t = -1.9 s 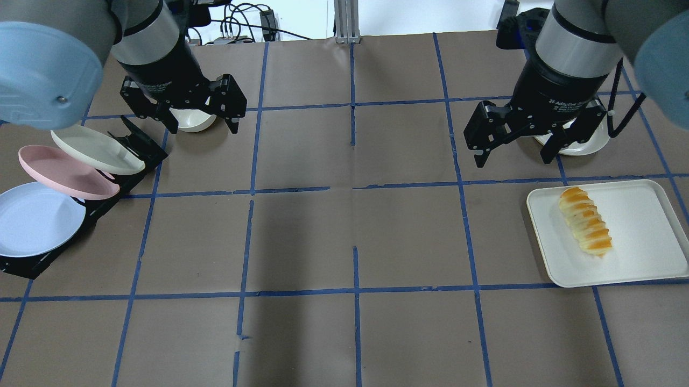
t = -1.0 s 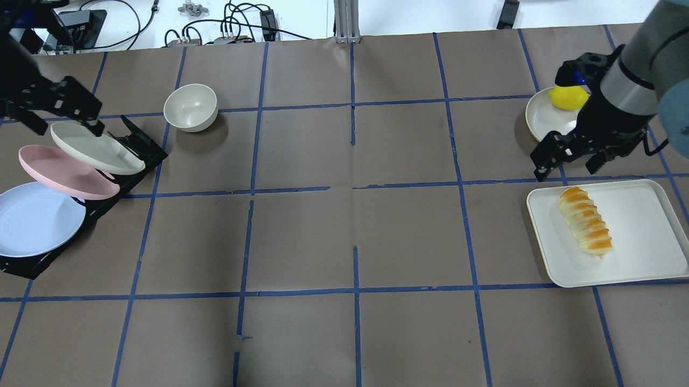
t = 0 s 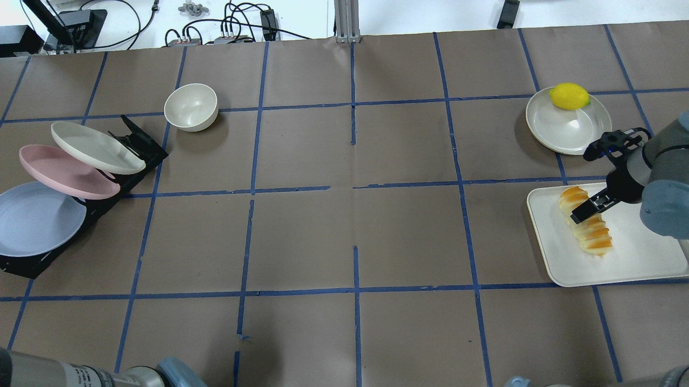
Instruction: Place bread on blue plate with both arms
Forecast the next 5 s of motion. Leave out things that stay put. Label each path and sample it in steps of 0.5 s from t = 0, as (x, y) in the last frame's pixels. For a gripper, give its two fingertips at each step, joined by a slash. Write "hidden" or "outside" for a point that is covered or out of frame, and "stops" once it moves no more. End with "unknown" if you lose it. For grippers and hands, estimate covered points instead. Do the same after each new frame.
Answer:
bread roll: (586, 220) (591, 220) (598, 215) (590, 208) (582, 201) (579, 199) (579, 200) (579, 201) (574, 200) stops
blue plate: (37, 219) (37, 219) (37, 219) (37, 219) (37, 219) (30, 216) (19, 212) (4, 203) (32, 177) (123, 156) (239, 149)
robot's left gripper: outside outside outside outside/(6, 200) (0, 205)/(14, 205) (4, 204)/(8, 204) outside outside outside (87, 120)/(88, 120) (208, 124)/(209, 124)
robot's right gripper: (577, 218)/(608, 202) (582, 221)/(604, 210) (597, 210)/(603, 209) (593, 183)/(598, 182) (578, 183)/(583, 183) (578, 191)/(583, 191) (577, 192)/(582, 192) (577, 192)/(582, 192) (570, 191)/(575, 191) stops

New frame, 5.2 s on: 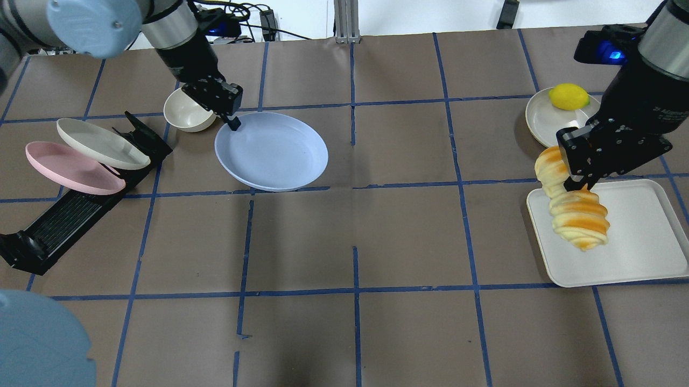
bread roll: (572, 200) (572, 200) (572, 200) (572, 199) (552, 197) (464, 185) (400, 171) (359, 164) stops
blue plate: (271, 151) (318, 154) (347, 160) (346, 171) stops
robot's left gripper: (237, 127)/(238, 127) (283, 134)/(285, 134) (313, 141)/(314, 141) (294, 126)/(315, 129) (233, 112)/(272, 116) (200, 109)/(247, 116) (193, 106)/(240, 114) (193, 106)/(241, 113) (193, 104)/(241, 112) (191, 100)/(240, 107) (176, 104)/(227, 108)
robot's right gripper: (570, 191)/(575, 191) (570, 190)/(575, 190) (570, 190)/(575, 190) (570, 189)/(575, 189) (559, 188)/(565, 188) (459, 178)/(464, 178) (385, 156)/(389, 156) (359, 153)/(362, 152) (355, 160)/(359, 160) (347, 152)/(377, 150) (397, 133)/(439, 128)

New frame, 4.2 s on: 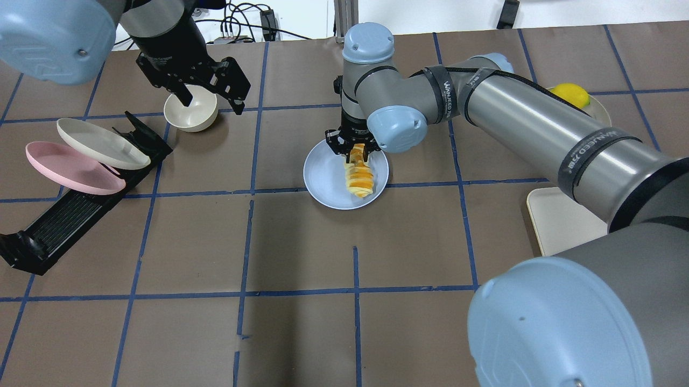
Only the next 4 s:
robot's left gripper: (192, 102)/(240, 110) (188, 101)/(237, 106) (166, 106)/(219, 109) (156, 108)/(210, 112) (157, 109)/(211, 113) (159, 110)/(212, 113) (163, 110)/(215, 114) (159, 107)/(213, 111) (154, 111)/(210, 112)
robot's right gripper: (351, 159)/(365, 157) (359, 141)/(398, 138) (441, 131)/(489, 126) (521, 143)/(578, 138) (529, 161)/(586, 156) (529, 169)/(587, 165) stops

